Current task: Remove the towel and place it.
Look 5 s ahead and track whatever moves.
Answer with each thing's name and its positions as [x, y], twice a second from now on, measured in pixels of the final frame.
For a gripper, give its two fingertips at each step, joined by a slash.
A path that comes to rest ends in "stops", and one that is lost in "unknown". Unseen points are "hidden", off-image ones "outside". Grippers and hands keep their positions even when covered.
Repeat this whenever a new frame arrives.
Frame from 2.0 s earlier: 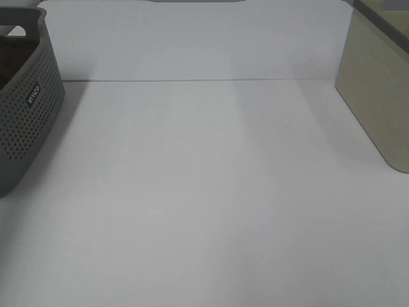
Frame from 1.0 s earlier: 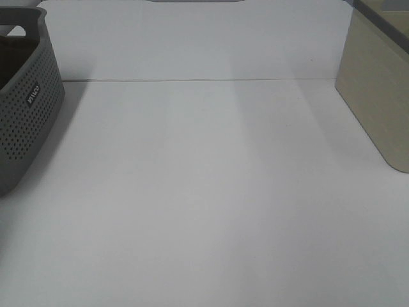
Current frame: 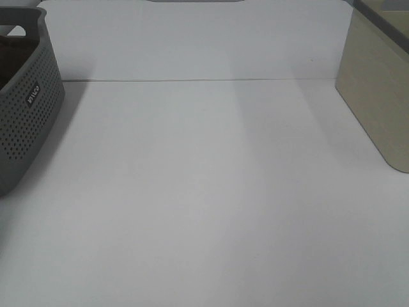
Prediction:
brown towel: [14, 56] [14, 56] [12, 48] [35, 45] [57, 51] [81, 59] [127, 62] [125, 66] [125, 67] [124, 68] [117, 65]
right gripper: outside outside outside outside outside [333, 121]/[370, 73] [257, 89]/[276, 53] [204, 75]/[225, 42] [187, 94]/[200, 65] [178, 108]/[184, 95] outside

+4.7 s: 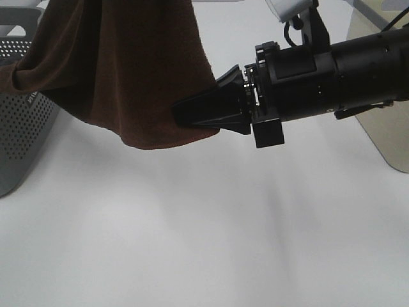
brown towel: [124, 69] [110, 62] [97, 54] [167, 58] [213, 61] [179, 58] [187, 52] [194, 48] [191, 51] [181, 51] [172, 49]

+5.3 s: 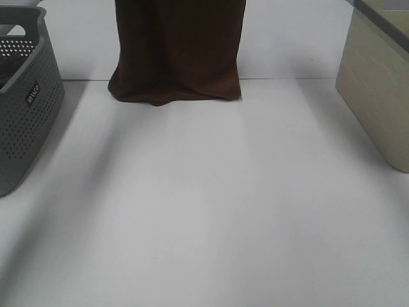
brown towel: [178, 51] [204, 51] [183, 50] [181, 55] [185, 90] [193, 141] [196, 202] [198, 214] [200, 219] stops
left gripper: outside outside outside outside outside [13, 137]/[19, 129] [14, 212]/[22, 205] outside outside outside outside
right gripper: outside outside outside outside outside [361, 127]/[358, 118] [353, 201]/[350, 192] outside outside outside outside

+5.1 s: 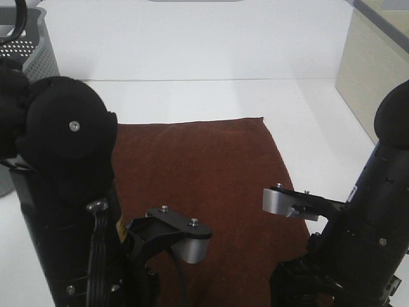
left gripper: outside [104, 174]/[161, 191] [94, 144]/[148, 151] [88, 122]/[138, 120] [94, 133]/[139, 129] [87, 140]/[129, 137] [91, 137]/[134, 134] [99, 137]/[140, 133] [107, 138]/[146, 133] [120, 139]/[148, 135] [137, 142]/[146, 141]
right gripper: outside [287, 154]/[336, 162] [281, 118]/[325, 125] [273, 87]/[311, 93] [271, 107]/[305, 114] [267, 116]/[297, 124] [266, 121]/[296, 129] [256, 120]/[286, 127] [247, 119]/[275, 125] [246, 120]/[269, 123] [254, 122]/[268, 123]

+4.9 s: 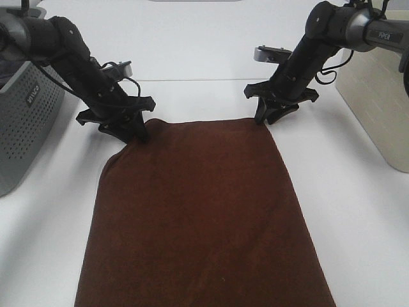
brown towel: [201, 221] [201, 221] [201, 221] [201, 221] [201, 221] [203, 217] [203, 207] [201, 193] [199, 188] [198, 195] [198, 199]
left gripper: [137, 142]/[146, 141] [138, 142]/[146, 141] [138, 142]/[147, 141] [139, 142]/[147, 141] [137, 141]/[145, 140] [138, 127]/[144, 126] [140, 98]/[144, 96] [141, 65]/[145, 63] [143, 54]/[147, 52] [145, 62]/[149, 59] [148, 71]/[152, 68]
right gripper: [258, 123]/[269, 123] [245, 119]/[265, 122] [245, 119]/[262, 122] [254, 121]/[262, 122] [261, 122]/[265, 122] [265, 108]/[268, 109] [266, 80]/[269, 81] [264, 48]/[268, 49] [262, 40]/[265, 41] [259, 54]/[262, 55] [258, 59]/[261, 60]

